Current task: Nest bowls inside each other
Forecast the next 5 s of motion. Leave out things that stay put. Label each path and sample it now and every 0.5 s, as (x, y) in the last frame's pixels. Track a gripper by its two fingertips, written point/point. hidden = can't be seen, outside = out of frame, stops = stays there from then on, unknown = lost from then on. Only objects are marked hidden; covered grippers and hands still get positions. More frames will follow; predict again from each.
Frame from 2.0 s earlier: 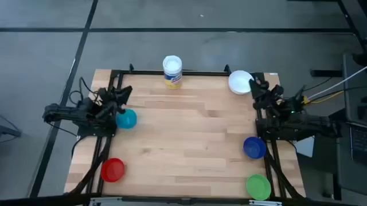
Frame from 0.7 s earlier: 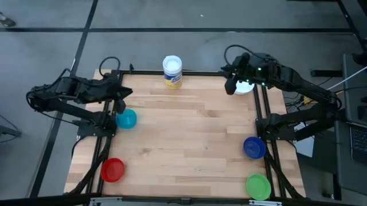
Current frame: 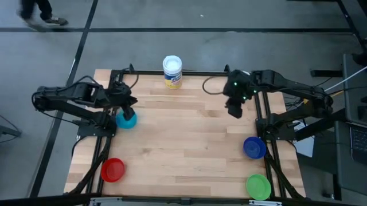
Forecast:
dark blue bowl: (255, 148) (255, 148) (255, 148) (255, 148) (255, 148) (255, 148) (255, 148) (255, 148) (249, 145) (239, 140) (229, 134)
robot's left gripper: (137, 100)/(138, 101) (143, 99)/(146, 102) (147, 98)/(149, 101) (150, 95)/(153, 98) stops
robot's right gripper: (226, 109)/(226, 105) (248, 136)/(249, 132) (250, 142)/(251, 139) (238, 144)/(239, 141) (241, 147)/(242, 144) (235, 150)/(239, 147) (238, 155)/(243, 155) (242, 153)/(248, 153) (239, 151)/(245, 151) (234, 151)/(237, 151) (220, 132)/(220, 132)

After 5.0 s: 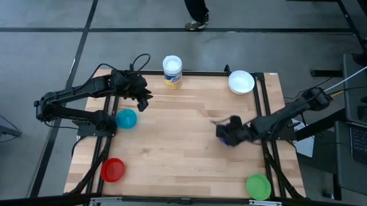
dark blue bowl: (229, 134) (220, 96) (231, 74) (241, 76) (241, 79) (241, 82) stops
robot's left gripper: (151, 93)/(153, 97) (151, 92)/(153, 96) (151, 92)/(153, 96) (151, 92)/(153, 95) (152, 91)/(154, 94) (152, 91)/(154, 94) (151, 89)/(153, 92) (154, 85)/(156, 88) stops
robot's right gripper: (220, 132)/(220, 132) (212, 96)/(212, 96) (222, 76)/(222, 76) (233, 78)/(233, 78) (239, 80)/(239, 80) (235, 80)/(239, 79) (228, 73)/(232, 72) (210, 112)/(211, 109) (223, 153)/(227, 150) (251, 180)/(255, 176) (240, 189)/(244, 187)

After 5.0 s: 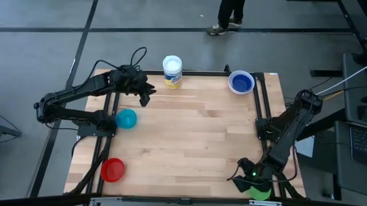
green bowl: (259, 187) (259, 187) (259, 187) (259, 187) (259, 187) (258, 187) (258, 187) (253, 181) (235, 150) (226, 103) (235, 88)
robot's right gripper: (240, 189)/(244, 187) (243, 193)/(249, 190) (245, 190)/(250, 187) (239, 191)/(244, 189) (251, 188)/(257, 186) (245, 186)/(250, 184) (243, 187)/(247, 185) (241, 186)/(244, 186) (222, 152)/(222, 152) (221, 104)/(221, 104) (238, 81)/(238, 81)

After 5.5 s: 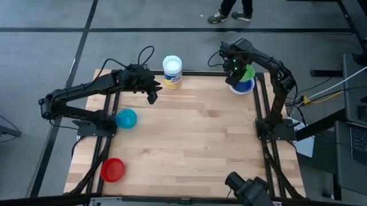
green bowl: (244, 73) (243, 75) (245, 80) stops
robot's left gripper: (161, 85)/(162, 88) (160, 84)/(162, 88) (160, 84)/(162, 88) (160, 84)/(162, 88) (160, 84)/(162, 88) (161, 85)/(162, 88) (134, 115)/(135, 118) (134, 121)/(136, 124) (133, 124)/(135, 126) (134, 125)/(136, 127) (134, 120)/(137, 122)
robot's right gripper: (240, 80)/(240, 80) (236, 82)/(236, 82) (242, 90)/(242, 90) (240, 88)/(240, 88) (238, 89)/(241, 86) (226, 70)/(231, 68) (223, 47)/(223, 44) (214, 62)/(213, 57) (215, 62)/(213, 57) (215, 61)/(214, 56) (216, 58)/(214, 54)

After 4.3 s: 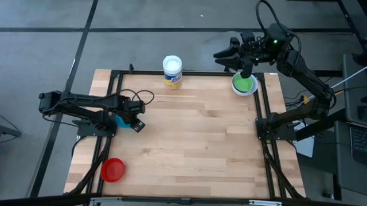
teal bowl: (126, 118) (126, 114) (126, 111) (127, 111) (127, 112) (152, 98) (172, 88) (176, 86) (181, 84) (184, 84) (185, 83)
robot's left gripper: (134, 125)/(137, 127) (134, 124)/(136, 126) (130, 116)/(133, 119) (133, 115)/(135, 117) (132, 119)/(135, 121) (156, 111)/(156, 111) (147, 88)/(147, 88) (151, 95)/(151, 95) (162, 95)/(162, 95) (168, 94)/(168, 94) (168, 93)/(168, 93)
robot's right gripper: (215, 61)/(213, 56) (215, 60)/(214, 55) (216, 58)/(214, 53) (216, 57)/(214, 53) (216, 58)/(214, 53) (217, 51)/(216, 49) (205, 66)/(200, 63) (201, 72)/(195, 68) (204, 79)/(197, 75) (210, 82)/(203, 79) (210, 85)/(203, 82)

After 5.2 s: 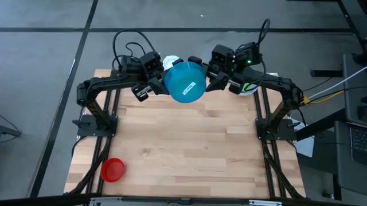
teal bowl: (185, 82) (189, 84) (188, 81) (190, 77) (193, 74) (204, 70) (193, 79) (185, 92) (206, 86) (227, 80) (244, 75)
robot's left gripper: (170, 93)/(170, 93) (171, 92)/(170, 93) (173, 93)/(167, 96) (174, 92)/(167, 96) (177, 91)/(171, 94) (187, 87)/(181, 89) (190, 77)/(188, 79) (157, 57)/(159, 59) (142, 59)/(144, 61) (131, 59)/(133, 60) (124, 61)/(126, 62)
robot's right gripper: (207, 89)/(199, 86) (206, 90)/(206, 90) (204, 88)/(204, 88) (203, 84)/(203, 84) (200, 84)/(200, 84) (219, 80)/(219, 80) (209, 88)/(209, 88) (190, 99)/(190, 99) (213, 90)/(213, 90) (231, 86)/(231, 86) (237, 80)/(237, 80)

